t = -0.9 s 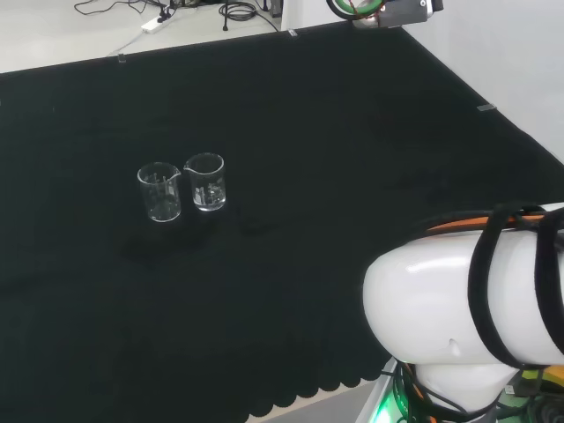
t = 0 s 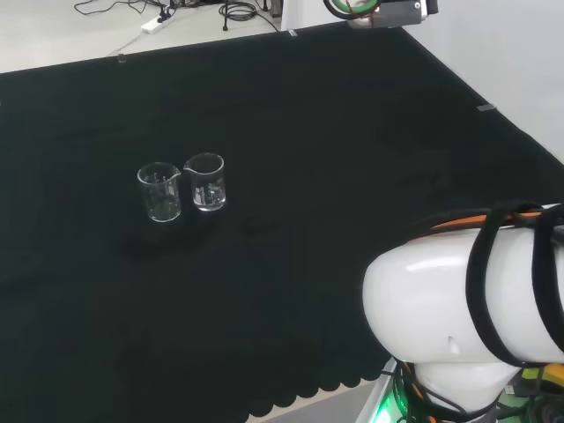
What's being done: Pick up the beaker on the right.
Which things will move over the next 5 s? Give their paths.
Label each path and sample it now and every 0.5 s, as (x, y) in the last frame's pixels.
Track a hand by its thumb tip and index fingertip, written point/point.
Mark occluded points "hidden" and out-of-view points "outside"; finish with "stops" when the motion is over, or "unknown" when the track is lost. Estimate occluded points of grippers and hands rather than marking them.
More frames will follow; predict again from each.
white and black robot hand: outside outside (222, 33)/(239, 2) (223, 62)/(238, 12) (227, 71)/(239, 20) (232, 80)/(240, 28) (227, 122)/(228, 75) (219, 156)/(214, 113) (219, 168)/(213, 122) (217, 176)/(211, 130) (212, 181)/(207, 136)

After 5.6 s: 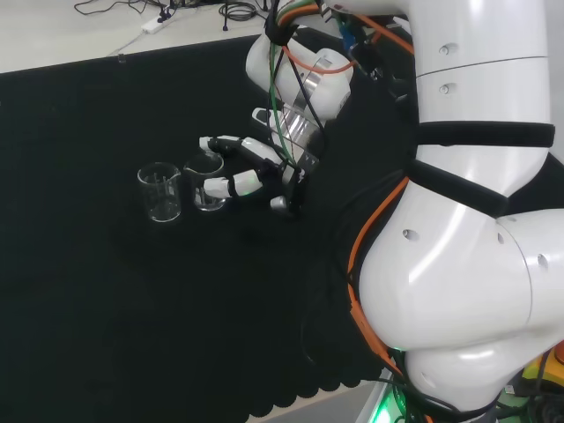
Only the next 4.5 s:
glass beaker with clear liquid: (207, 182) (207, 182) (207, 182) (207, 182) (207, 182) (207, 182) (205, 183) (206, 181) (214, 161) (220, 156)
white and black robot hand: (207, 187)/(203, 143) (205, 187)/(200, 145) (203, 187)/(197, 145) (199, 187)/(193, 147) (196, 188)/(191, 149) (194, 188)/(190, 153) (192, 191)/(191, 160) (192, 191)/(196, 162) (199, 173)/(205, 141) (205, 168)/(208, 137)

